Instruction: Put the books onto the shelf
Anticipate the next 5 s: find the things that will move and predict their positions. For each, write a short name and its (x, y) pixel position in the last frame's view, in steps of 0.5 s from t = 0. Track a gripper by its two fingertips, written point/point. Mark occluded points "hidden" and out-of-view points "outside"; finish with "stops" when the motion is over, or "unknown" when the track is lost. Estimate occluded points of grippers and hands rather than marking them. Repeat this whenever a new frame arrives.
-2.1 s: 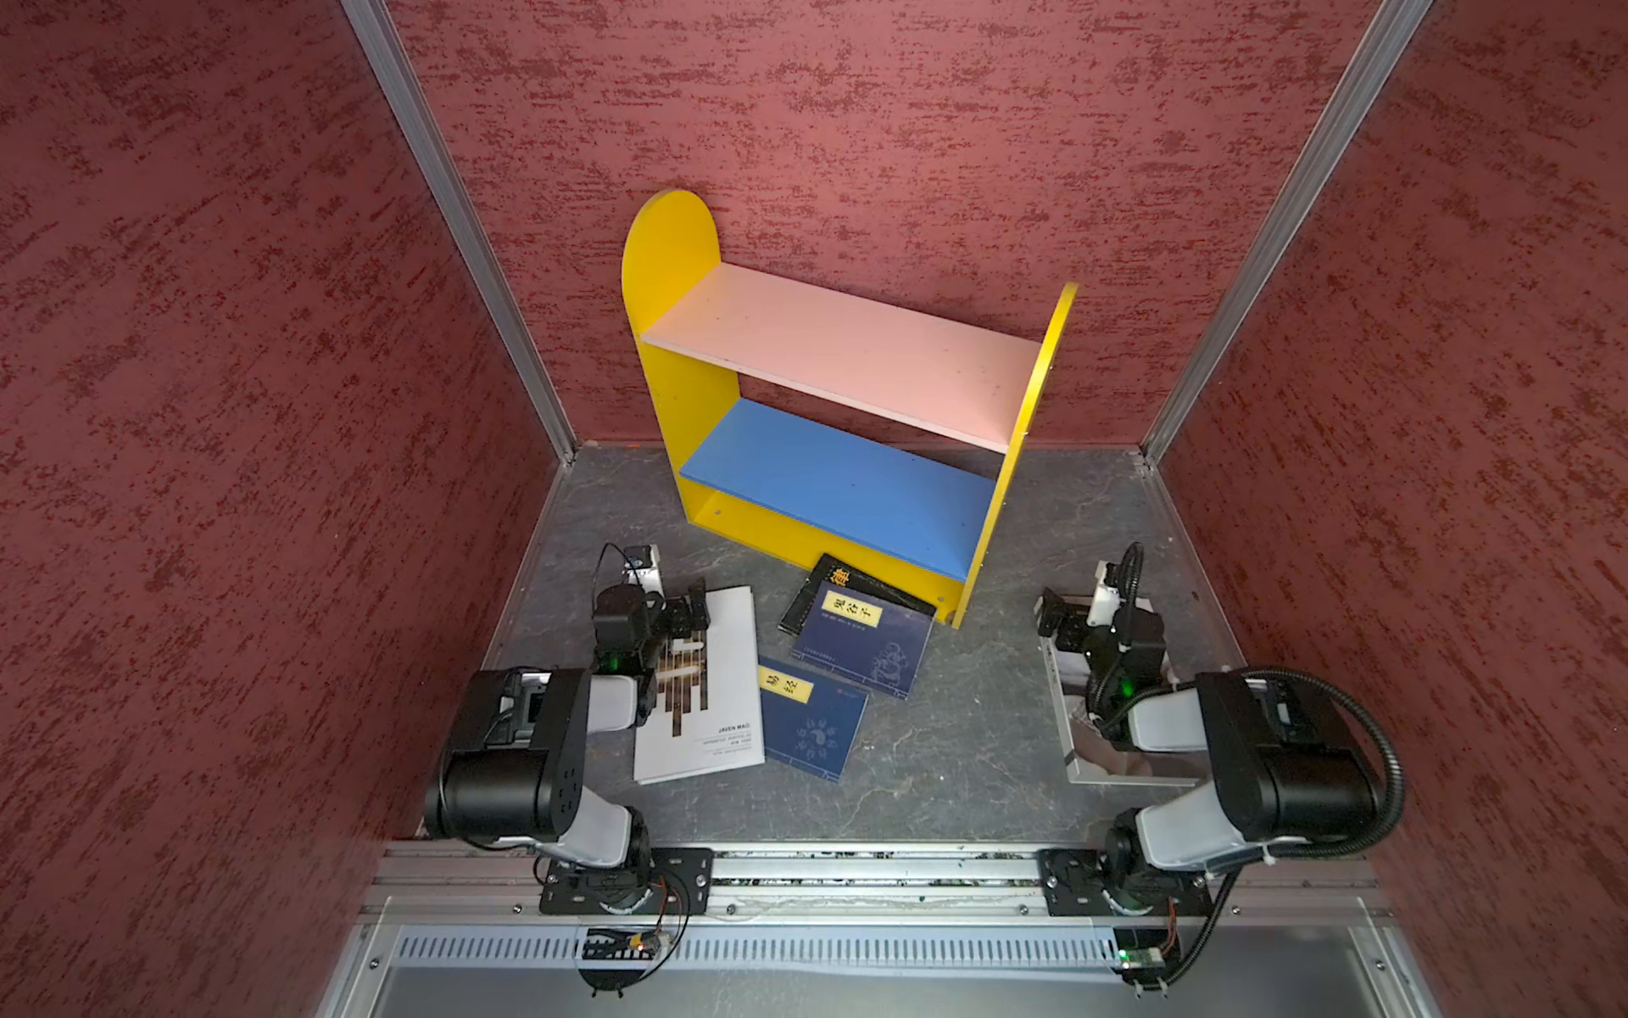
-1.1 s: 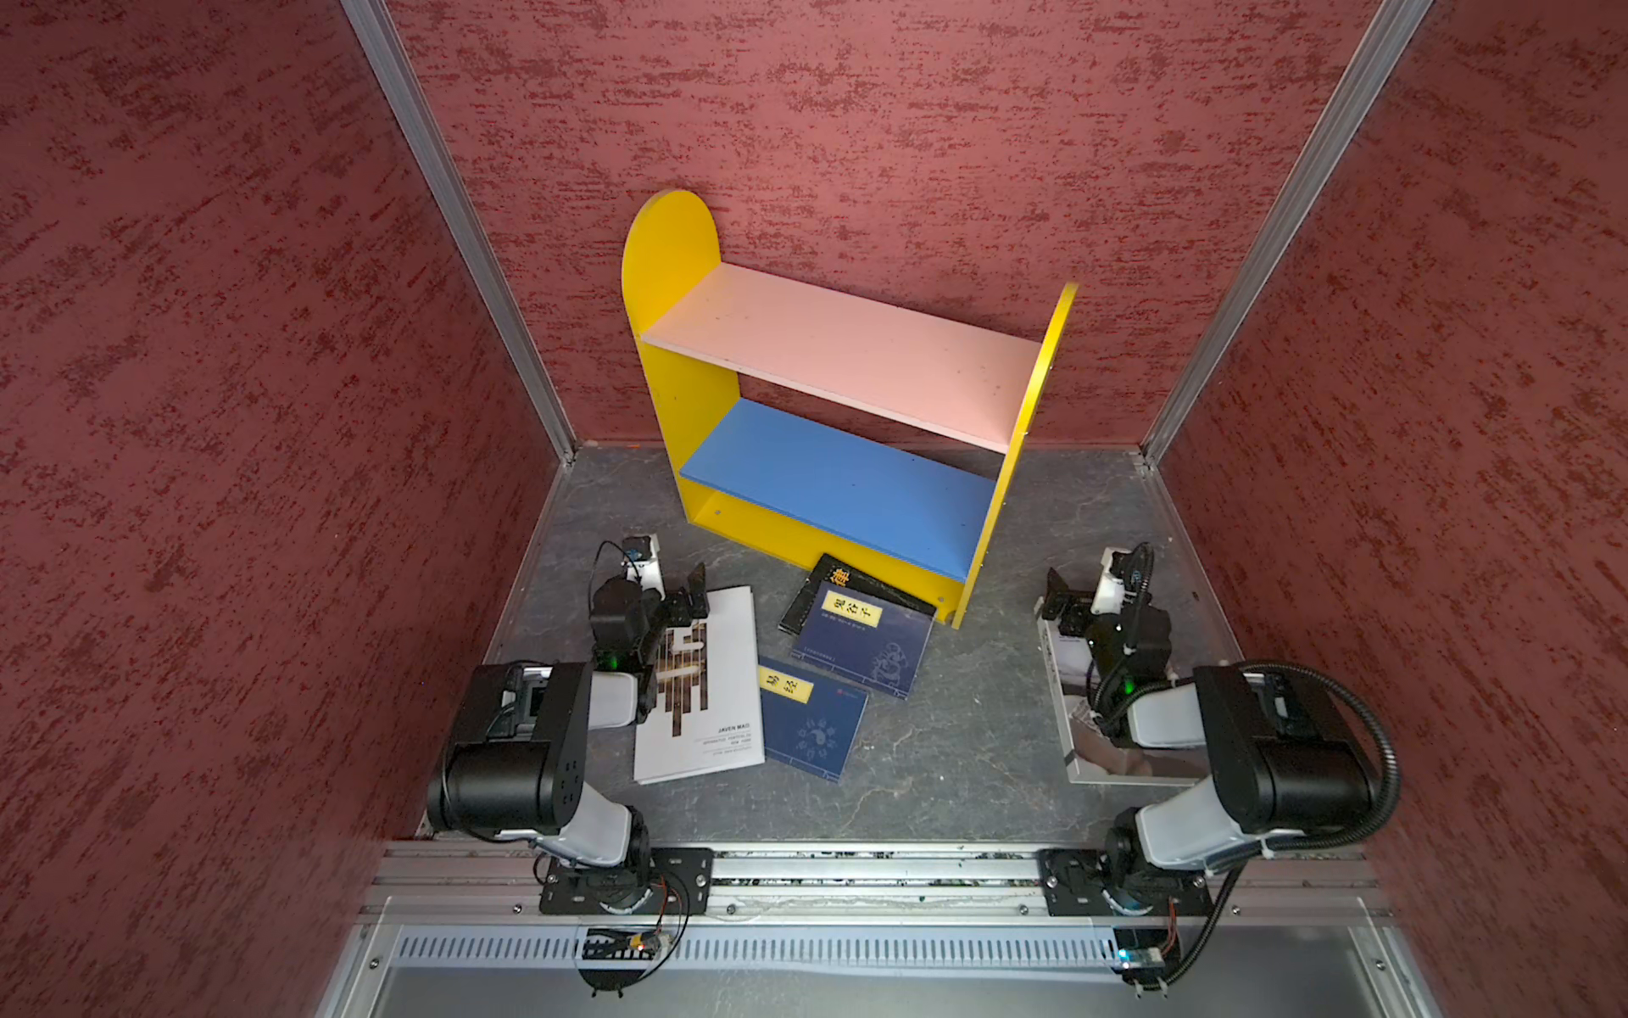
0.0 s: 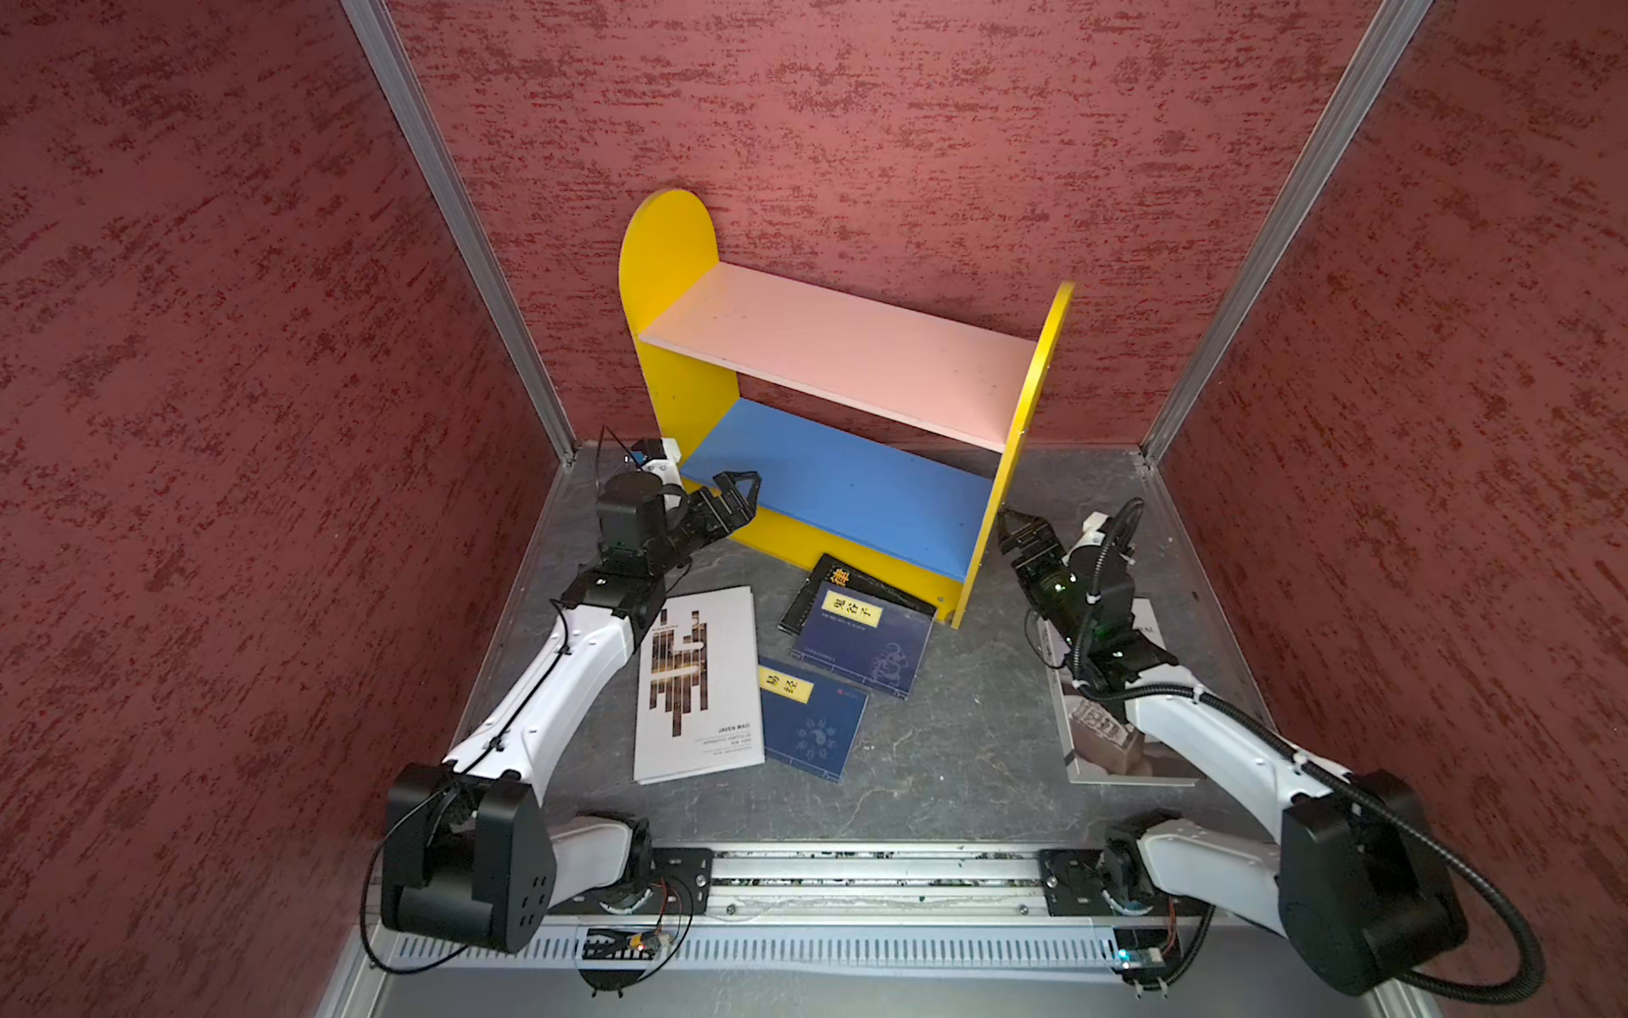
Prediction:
thick book with photo cover: (1114, 687) (1114, 687) (1114, 687) (1114, 687) (1114, 687) (1114, 687) (1114, 687) (1114, 687) (1103, 689) (1081, 693) (1061, 695)
robot's left gripper: (714, 501)/(757, 477) (780, 528)/(810, 494) (839, 557)/(885, 531) (912, 619)/(970, 622) (956, 564)/(1014, 572) (963, 549)/(1019, 553) (938, 616)/(1000, 620) (1010, 678)/(1077, 710) (1019, 691)/(1083, 719) (989, 681)/(1051, 695) (981, 678)/(1042, 681)
robot's right gripper: (1001, 513)/(1022, 553) (1023, 490)/(1036, 532) (1044, 527)/(1074, 568) (1055, 558)/(1096, 597) (1074, 585)/(1122, 625) (1084, 581)/(1135, 622) (1121, 591)/(1176, 634) (1146, 617)/(1199, 662) (1129, 617)/(1174, 662) (1091, 631)/(1124, 679) (1076, 636)/(1103, 686)

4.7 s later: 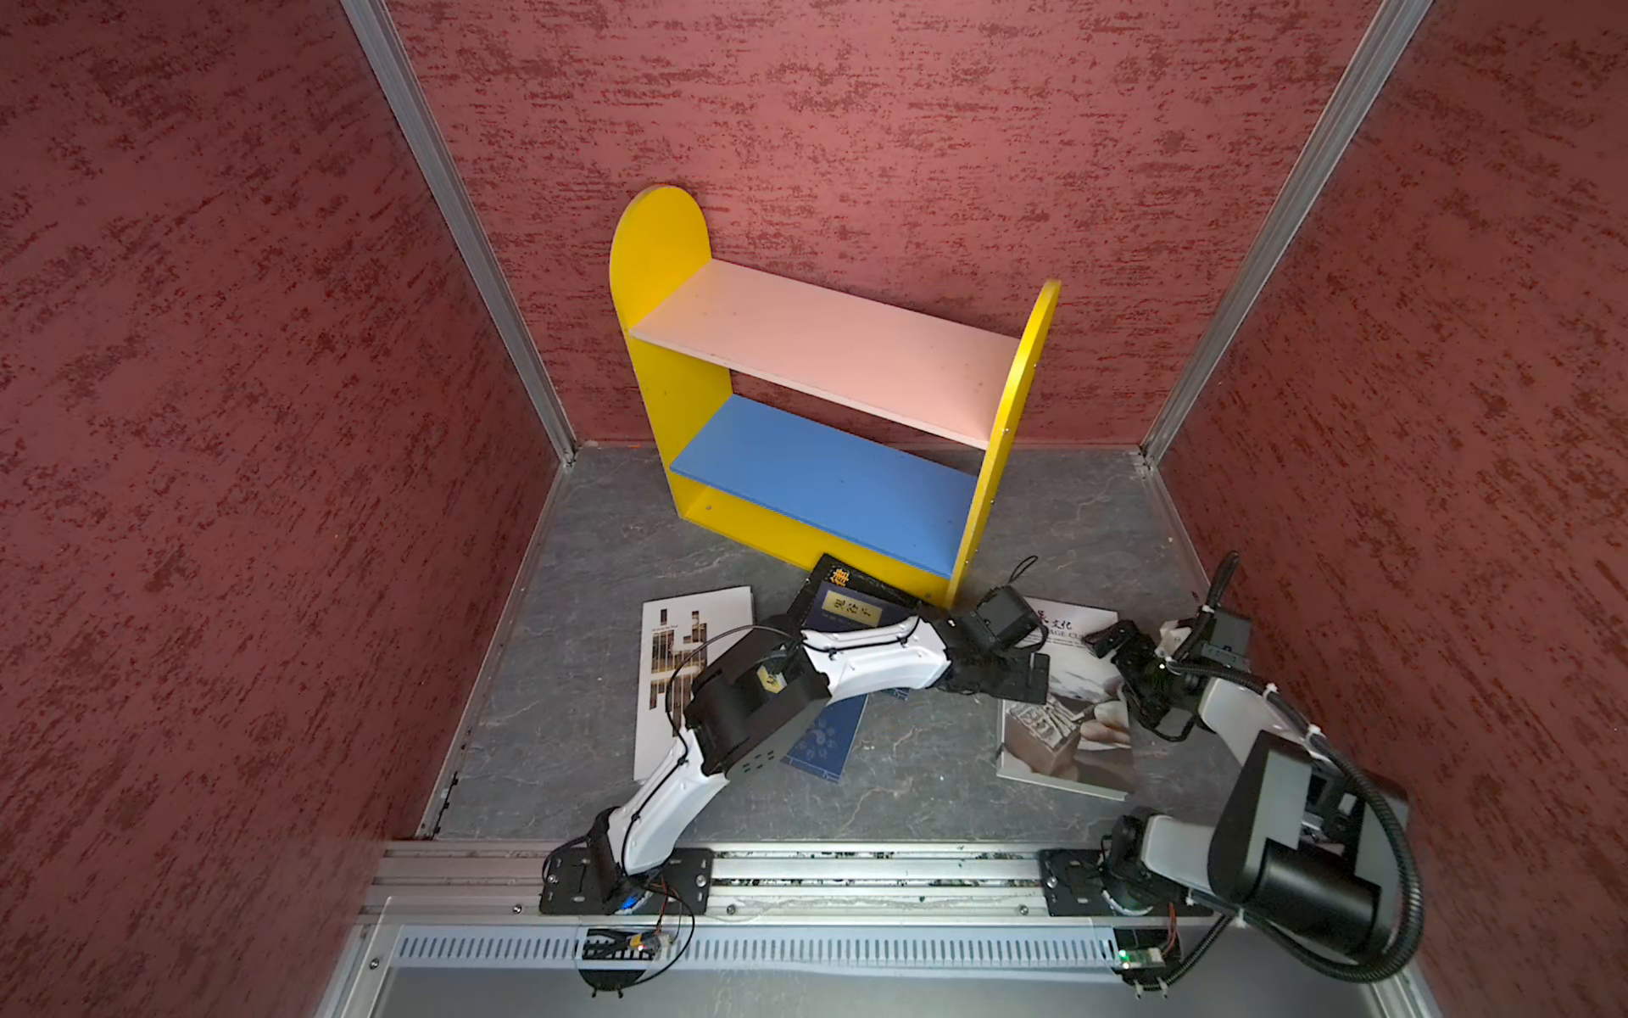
thick book with photo cover: (1068, 695) (1056, 695) (1029, 693) (1003, 691) (985, 682) (982, 664) (982, 664) (982, 664) (979, 667) (940, 654) (825, 553)
robot's left gripper: (983, 678)/(1045, 687) (994, 680)/(1056, 685) (996, 680)/(1057, 686) (1036, 615)/(1100, 625) (1062, 630)/(1125, 647) (899, 613)/(961, 619) (915, 655)/(974, 657) (947, 667)/(982, 668) (951, 668)/(975, 670) (916, 682)/(940, 686) (772, 570)/(786, 560)
robot's right gripper: (1083, 639)/(1114, 688) (1072, 632)/(1098, 681) (1069, 622)/(1092, 668) (1059, 615)/(1072, 660) (1017, 619)/(1025, 667) (1014, 612)/(1020, 660) (1014, 610)/(1020, 657) (1014, 610)/(1019, 657) (1013, 617)/(1022, 666) (1032, 599)/(1048, 644) (1062, 578)/(1073, 621)

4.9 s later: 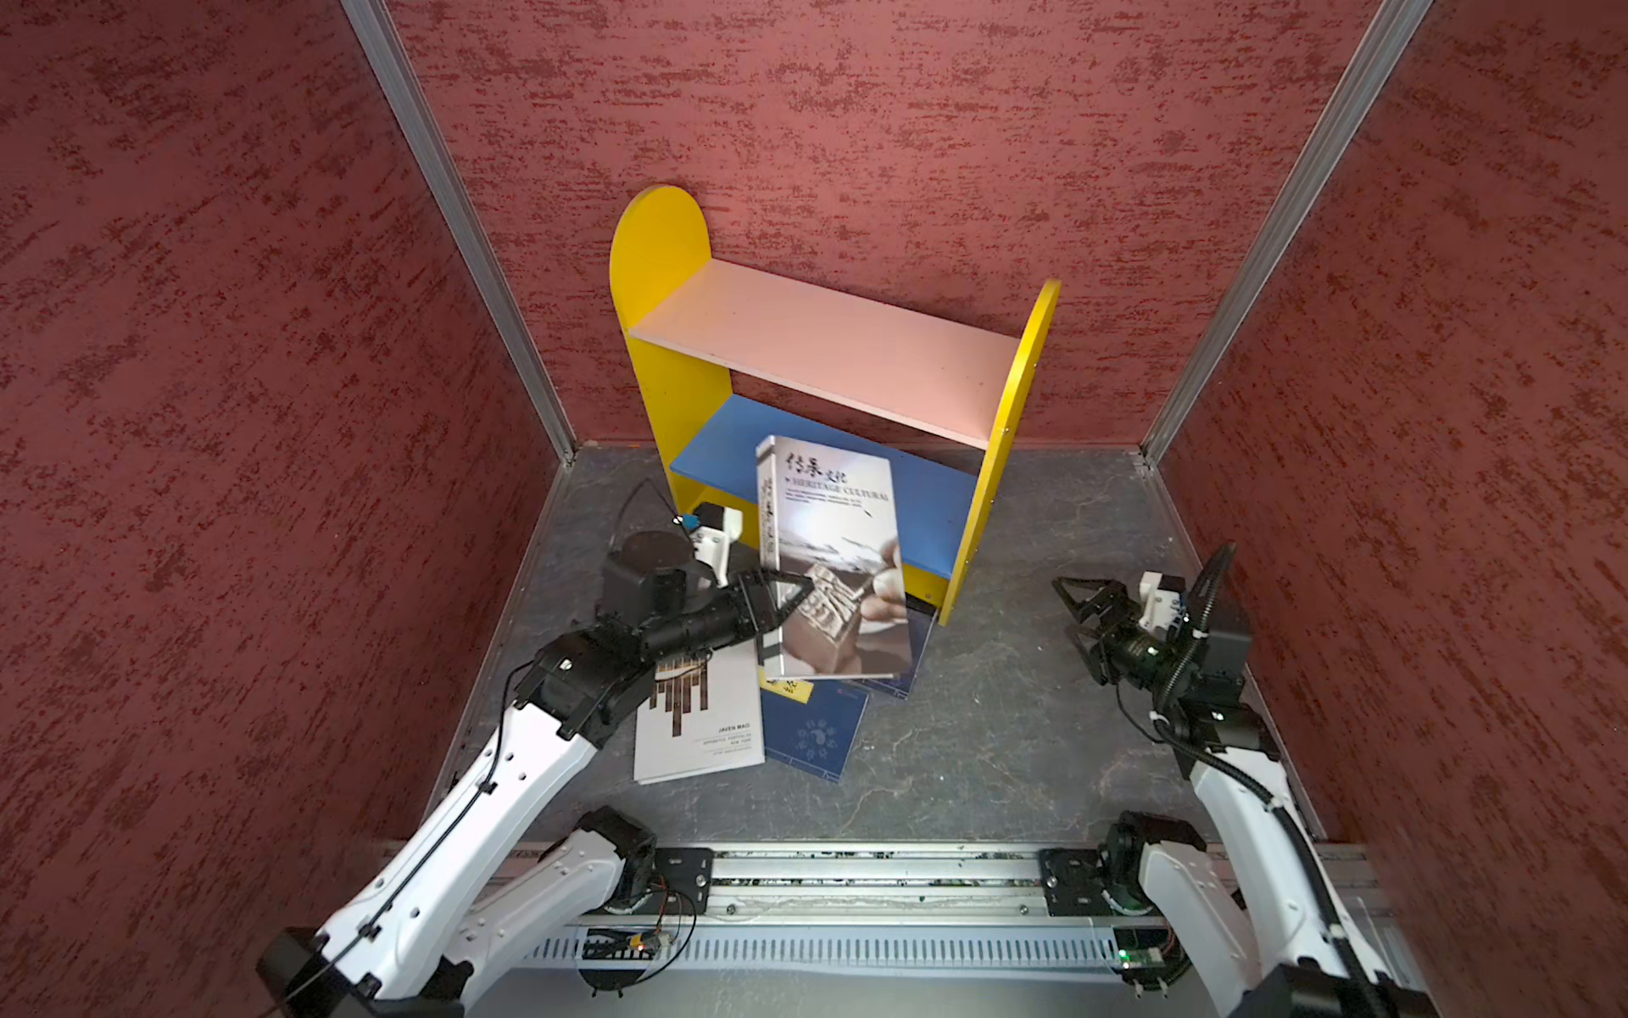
thick book with photo cover: (832, 560) (796, 524) (814, 496) (834, 481) (875, 473) (875, 488) stops
robot's left gripper: (796, 594)/(813, 586) (769, 555)/(777, 539) (795, 529)/(805, 512) (826, 512)/(837, 496) (869, 502)/(880, 485) (872, 528)/(886, 500) (875, 546)/(905, 497) (837, 573)/(876, 525) (753, 501)/(788, 462) (767, 456)/(796, 425) (783, 466)/(813, 437)
robot's right gripper: (1055, 581)/(1066, 625) (1075, 581)/(1081, 624) (1065, 570)/(1074, 613) (1066, 569)/(1076, 608) (1055, 553)/(1071, 592) (1047, 557)/(1067, 595) (1045, 556)/(1065, 593) (1046, 556)/(1065, 593) (1050, 549)/(1068, 586) stops

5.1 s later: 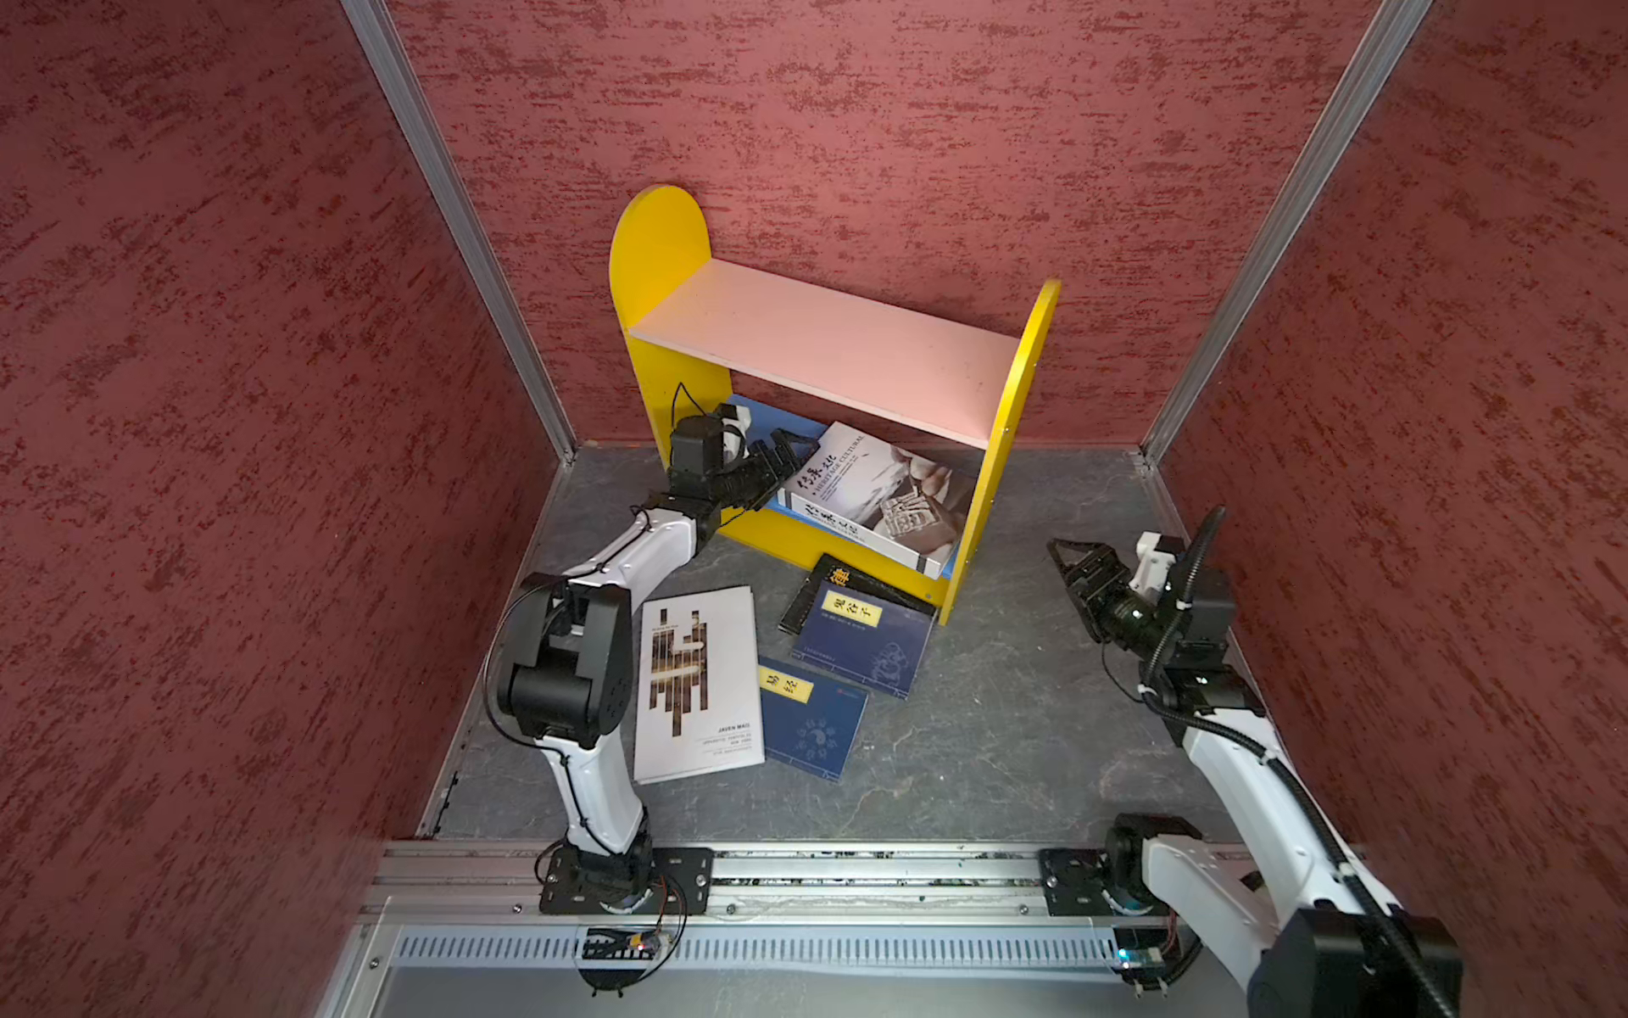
robot's left gripper: (788, 474)/(817, 445) (795, 486)/(826, 458) (799, 470)/(829, 446) (801, 472)/(818, 461) (803, 471)/(815, 463) (806, 469)/(810, 467) (805, 469)/(806, 468) (789, 482)/(789, 482) (778, 486)/(792, 471) (755, 509)/(779, 481) (775, 526)/(802, 493)

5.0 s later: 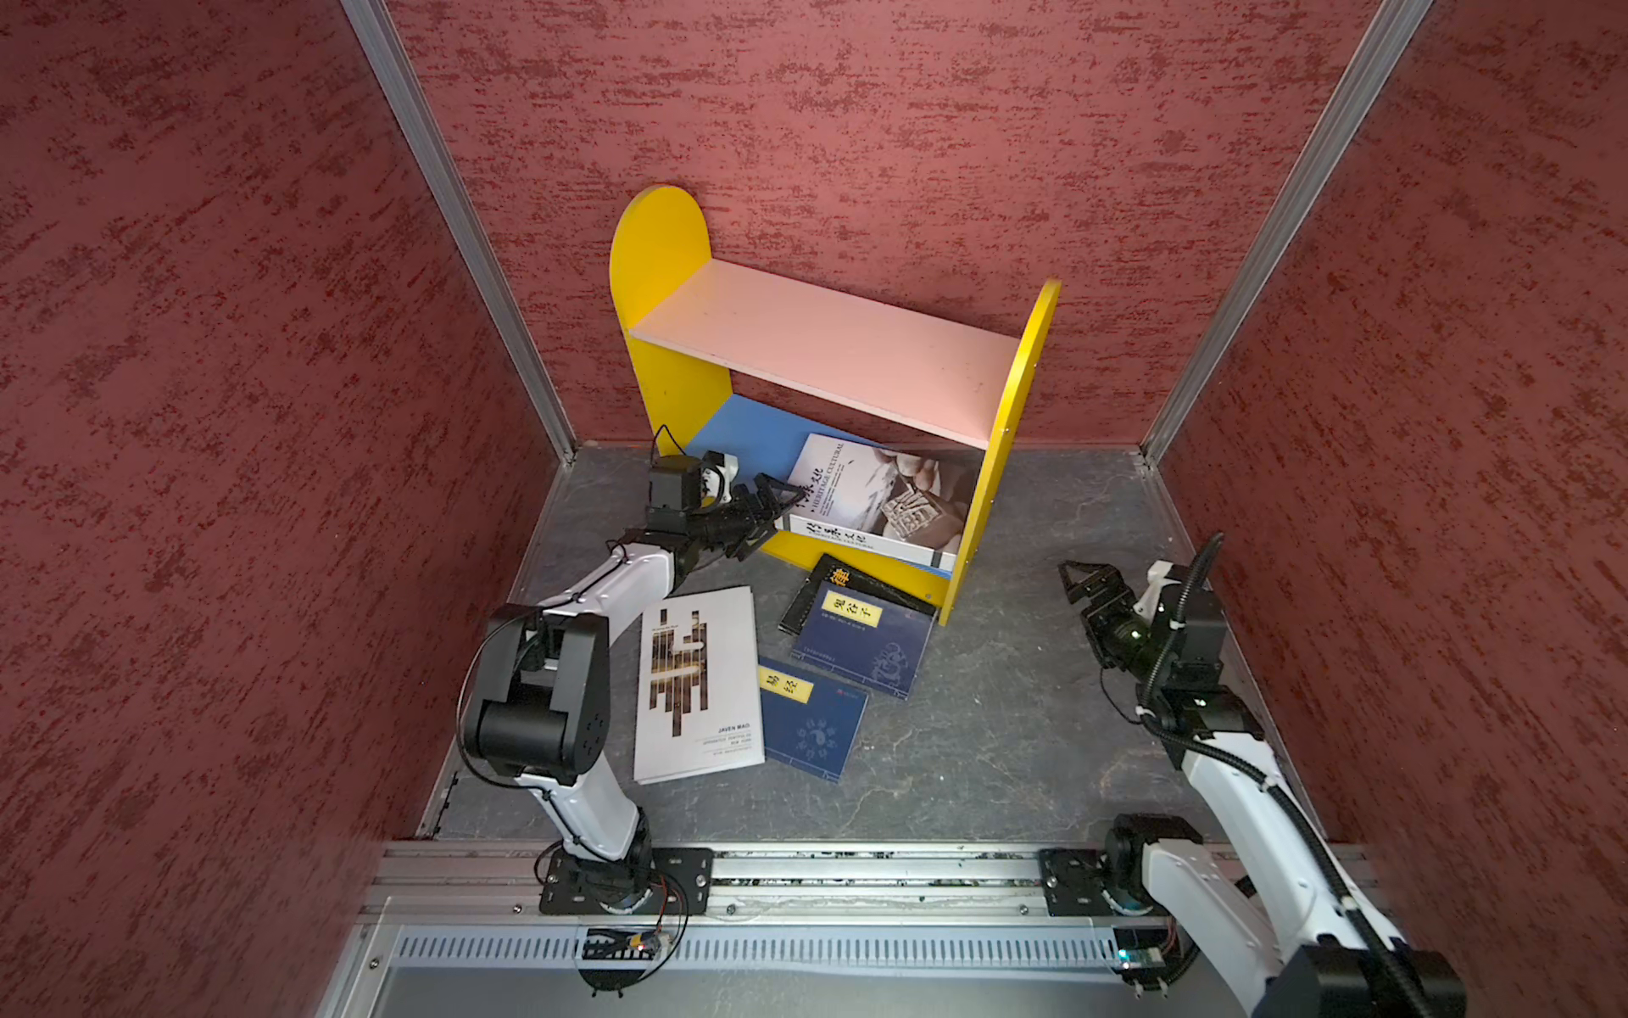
robot's left gripper: (775, 526)/(802, 493) (786, 529)/(803, 495) (794, 524)/(805, 499) (793, 509)/(799, 493) (777, 504)/(781, 489) (799, 507)/(803, 491) (801, 503)/(806, 487) (801, 507)/(806, 490) (798, 509)/(803, 493) (796, 514)/(803, 494) (781, 522)/(792, 492)

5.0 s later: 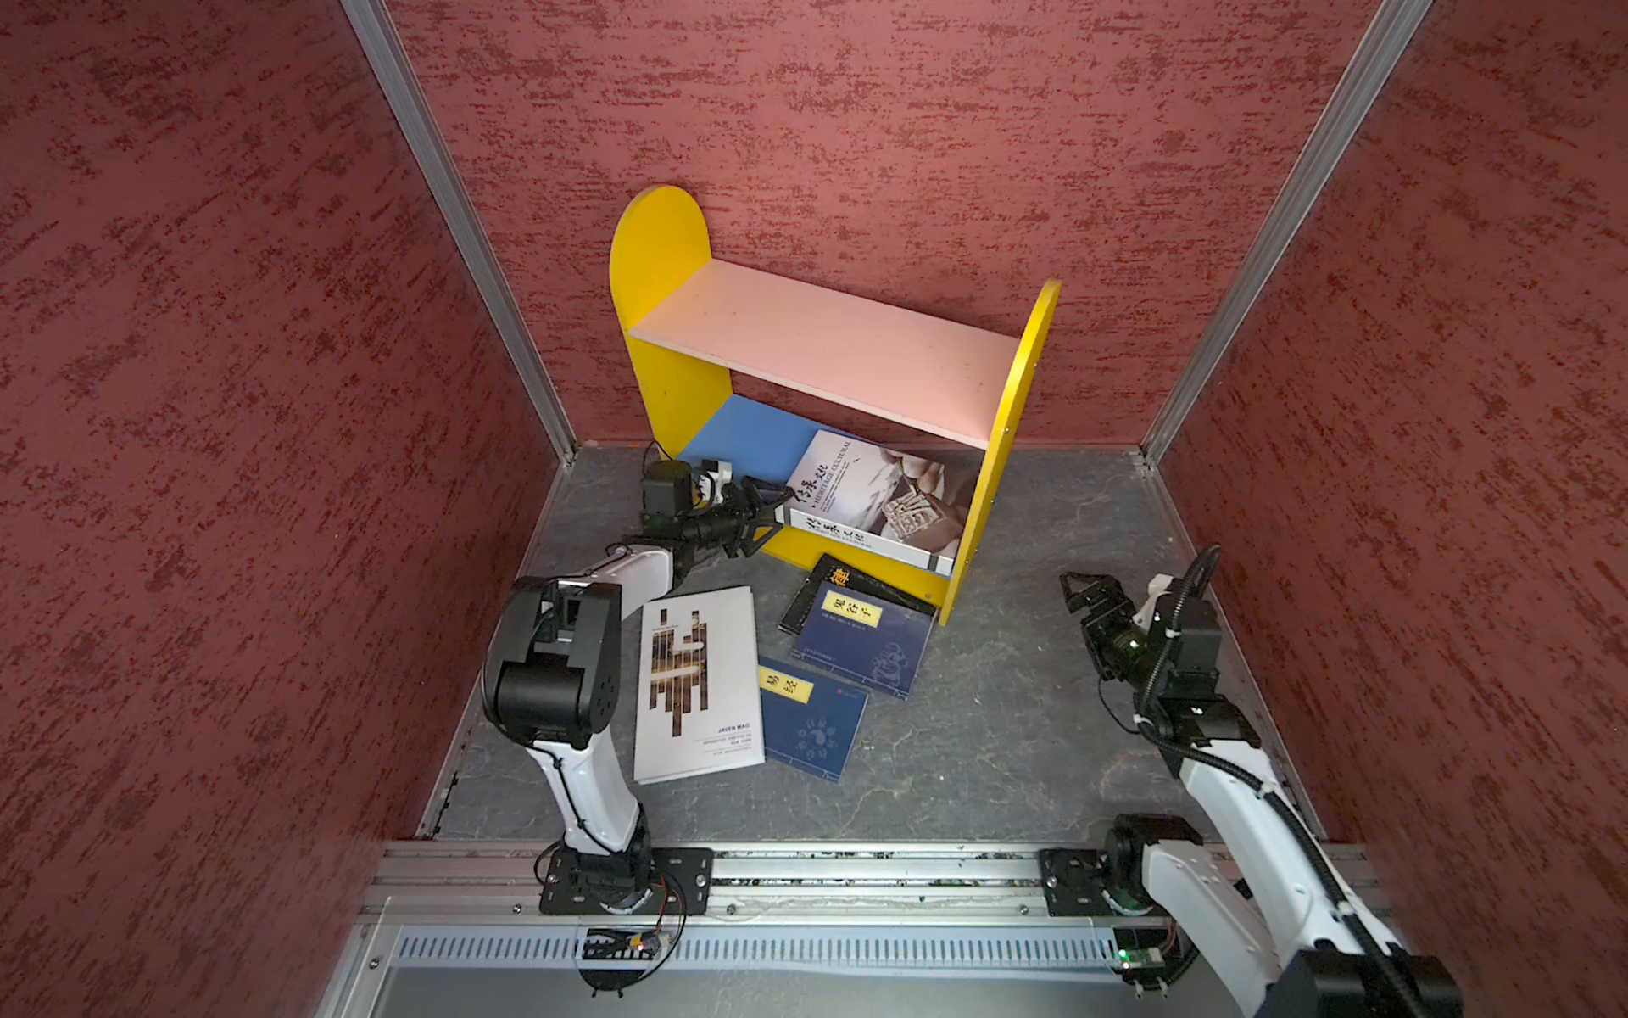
robot's left gripper: (781, 522)/(792, 492) (765, 487)/(786, 452) (783, 477)/(808, 445) (802, 470)/(826, 441) (807, 467)/(831, 439) (779, 482)/(801, 449) (766, 531)/(798, 499) (829, 561)/(866, 528) (855, 562)/(891, 527) (873, 553)/(911, 520) (870, 547)/(909, 515)

